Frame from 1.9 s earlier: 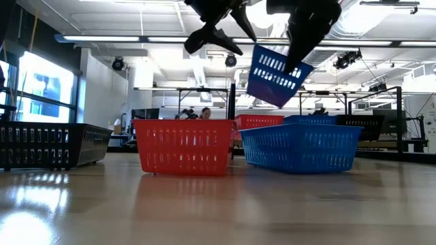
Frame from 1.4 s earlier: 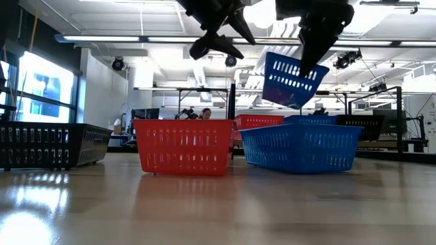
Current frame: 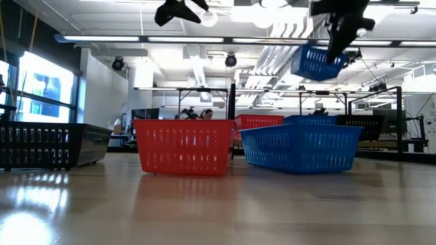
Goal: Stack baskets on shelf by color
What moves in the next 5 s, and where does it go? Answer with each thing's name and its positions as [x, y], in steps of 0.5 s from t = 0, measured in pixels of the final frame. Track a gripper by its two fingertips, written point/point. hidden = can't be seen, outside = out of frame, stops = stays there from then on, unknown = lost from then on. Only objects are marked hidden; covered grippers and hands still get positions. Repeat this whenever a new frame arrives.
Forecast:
blue plastic basket: [318, 63] [307, 82] [301, 96] [304, 102] [306, 109] [305, 110] [306, 116] [307, 123] stops
robot's left gripper: [200, 21]/[206, 10] [197, 23]/[204, 13] [196, 24]/[203, 15] [196, 24]/[203, 15] [196, 24]/[203, 15] [196, 24]/[203, 15] [196, 24]/[203, 15] [193, 26]/[200, 16] [178, 32]/[184, 22] [156, 40]/[159, 29] [143, 42]/[146, 32]
robot's right gripper: [328, 63]/[328, 63] [314, 82]/[314, 82] [317, 97]/[317, 97] [319, 98]/[319, 98] [321, 106]/[321, 106] [318, 108]/[318, 108] [319, 109]/[316, 108] [314, 96]/[312, 95] [309, 83]/[311, 87] [264, 37]/[269, 48] [249, 23]/[256, 35]

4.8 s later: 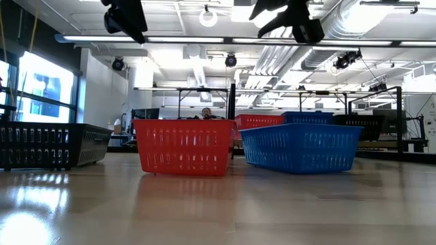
red plastic basket: [184, 146] [184, 146] [184, 146] [184, 146] [185, 146] [191, 139] [204, 104] [225, 54] [249, 37] [261, 47] [263, 70]
robot's right gripper: [251, 21]/[258, 33] [241, 32]/[250, 44] [240, 66]/[252, 78] [236, 98]/[250, 109] [226, 122]/[240, 131] [228, 139]/[232, 142] [227, 112]/[227, 112] [246, 63]/[246, 63] [265, 43]/[265, 43] [284, 44]/[284, 44] [284, 71]/[284, 71]

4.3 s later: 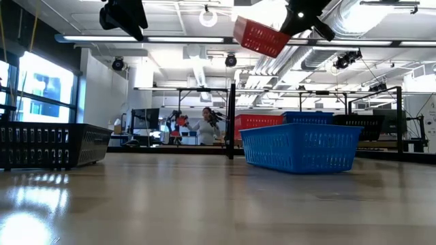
red plastic basket: [261, 37] [262, 61] [263, 84] [262, 99] [261, 102] [261, 109] [262, 116] [262, 121] stops
robot's left gripper: [143, 41]/[147, 31] [143, 41]/[147, 31] [143, 41]/[147, 31] [143, 41]/[147, 31] [143, 41]/[147, 31] [143, 41]/[147, 31] [143, 41]/[147, 32] [143, 41]/[147, 32] [142, 40]/[146, 30] [124, 33]/[125, 18] [65, 70]/[72, 62]
robot's right gripper: [277, 41]/[277, 41] [287, 60]/[287, 60] [280, 89]/[280, 89] [277, 101]/[277, 101] [274, 107]/[274, 107] [278, 114]/[278, 114] [277, 114]/[277, 114] [272, 112]/[278, 115] [270, 90]/[277, 94] [268, 61]/[273, 67] [265, 49]/[270, 56]

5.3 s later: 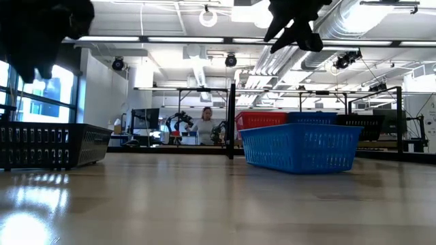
black plastic basket: [49, 145] [49, 145] [49, 145] [49, 145] [81, 112] [133, 62] [167, 42] [182, 52] [190, 58] [200, 62] [212, 63]
robot's left gripper: [36, 86]/[52, 82] [18, 110]/[42, 110] [12, 136]/[38, 135] [28, 145]/[32, 145] [63, 122]/[63, 122] [122, 74]/[122, 74] [155, 50]/[155, 50] [162, 61]/[162, 61] [163, 74]/[163, 74] [178, 70]/[178, 70] [191, 65]/[191, 65]
robot's right gripper: [266, 43]/[270, 50] [268, 37]/[272, 45] [268, 37]/[272, 45] [270, 32]/[273, 41] [278, 15]/[277, 25] outside outside outside [210, 16]/[205, 22] [204, 43]/[202, 45] [212, 63]/[211, 64]

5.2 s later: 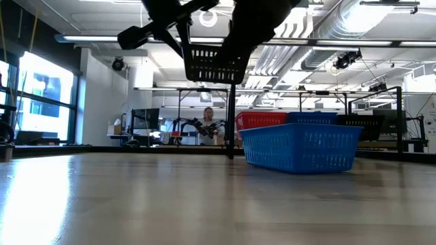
black plastic basket: [217, 63] [219, 67] [249, 84] [278, 73] [308, 61] [331, 60] [345, 75] [355, 87] [349, 91] [346, 100] [346, 108]
robot's left gripper: [193, 65]/[193, 65] [190, 68]/[196, 65] [187, 71]/[199, 66] [183, 59]/[192, 53] [182, 56]/[190, 51] [180, 59]/[188, 55] [184, 58]/[192, 52] [193, 51]/[201, 45] stops
robot's right gripper: [215, 65]/[215, 66] [220, 59]/[220, 59] [250, 76]/[250, 76] [264, 69]/[264, 69] [297, 46]/[297, 46] [334, 49]/[334, 49] [365, 70]/[365, 70] [365, 87]/[365, 87] [358, 90]/[358, 90] [357, 99]/[357, 99] [357, 107]/[357, 107]

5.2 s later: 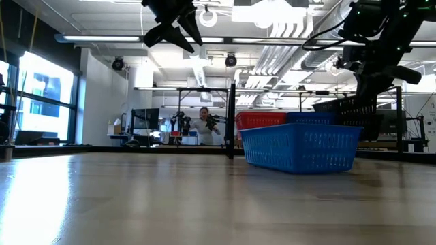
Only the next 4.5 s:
black plastic basket: [346, 110] [349, 112] [352, 114] [353, 115] [354, 119] [356, 126] stops
robot's left gripper: [193, 51]/[200, 46] [193, 51]/[200, 46] [193, 51]/[200, 46] [194, 51]/[201, 45] [194, 51]/[201, 45] [193, 52]/[200, 47] [191, 54]/[198, 49] [192, 54]/[198, 49] [181, 61]/[187, 55] [157, 54]/[162, 47]
robot's right gripper: [357, 107]/[357, 107] [357, 107]/[356, 106] [356, 100]/[353, 98] [362, 100]/[358, 98] [364, 98]/[362, 99] [358, 111]/[355, 112] [357, 120]/[356, 120] [360, 121]/[360, 121] [359, 102]/[359, 105] [338, 78]/[338, 83]

